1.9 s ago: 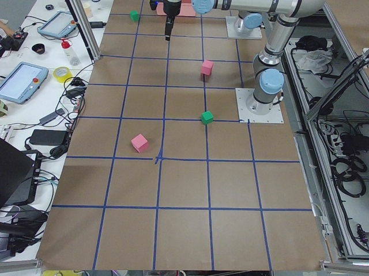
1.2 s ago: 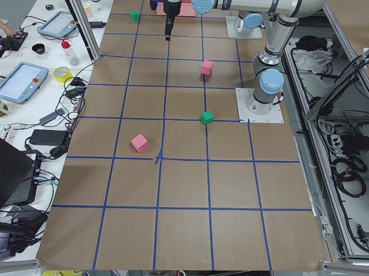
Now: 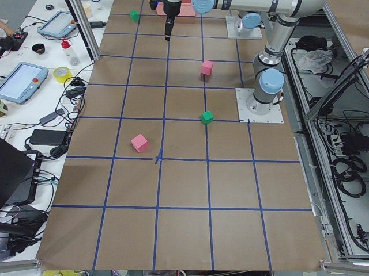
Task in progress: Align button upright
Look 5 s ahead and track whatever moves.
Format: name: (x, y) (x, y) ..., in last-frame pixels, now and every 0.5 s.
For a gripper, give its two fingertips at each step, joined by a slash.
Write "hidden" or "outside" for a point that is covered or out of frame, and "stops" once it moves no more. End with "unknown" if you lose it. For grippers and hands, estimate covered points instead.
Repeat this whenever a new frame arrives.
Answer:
robot's right gripper: outside outside outside outside (180, 4)/outside (181, 7)/outside (182, 8)/(183, 1) (182, 5)/(183, 4) outside outside outside

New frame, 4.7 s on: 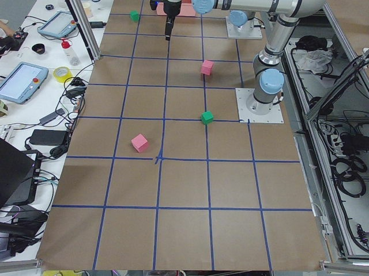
yellow push button with black body: hidden hidden (156, 17) (156, 27) (155, 40) (153, 51) (154, 55) (156, 57) stops
robot's right gripper: outside outside (163, 12)/(163, 12) (161, 30)/(161, 30) (163, 42)/(163, 42) (161, 53)/(161, 53) (160, 58)/(161, 58) (163, 60)/(163, 60) (165, 61)/(165, 61) (165, 60)/(168, 60) (158, 57)/(168, 57)

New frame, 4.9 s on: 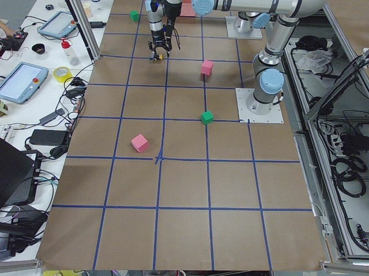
robot's left gripper: (168, 42)/(171, 31) (169, 43)/(172, 32) (170, 45)/(173, 34) (168, 45)/(171, 34) (167, 51)/(170, 40) (164, 57)/(166, 48) (162, 58)/(164, 47) (160, 60)/(162, 50) stops
robot's right gripper: (159, 58)/(168, 58) (155, 48)/(168, 48) (162, 31)/(173, 26) (168, 13)/(173, 5) (166, 2)/outside outside outside outside stops

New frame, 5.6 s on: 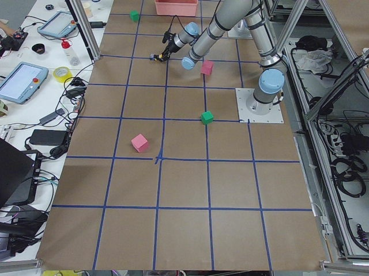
yellow push button with black body: (156, 57) (154, 55) (152, 53) (151, 51) (154, 54) (157, 57) (162, 53) (167, 51) (166, 52) stops
robot's left gripper: (160, 62)/(162, 55) (160, 60)/(161, 56) (157, 57)/(159, 54) (155, 53)/(157, 50) (160, 51)/(161, 46) (162, 57)/(162, 52) (170, 50)/(168, 45) (171, 49)/(168, 44) (169, 51)/(167, 46) (170, 52)/(168, 48) (172, 54)/(167, 44)

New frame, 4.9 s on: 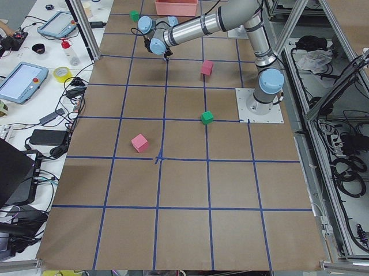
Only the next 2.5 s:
robot's left gripper: (172, 54)/(167, 45) (168, 51)/(165, 39) (165, 44)/(166, 32) (167, 38)/(170, 27) (165, 41)/(168, 30) (165, 42)/(168, 31)

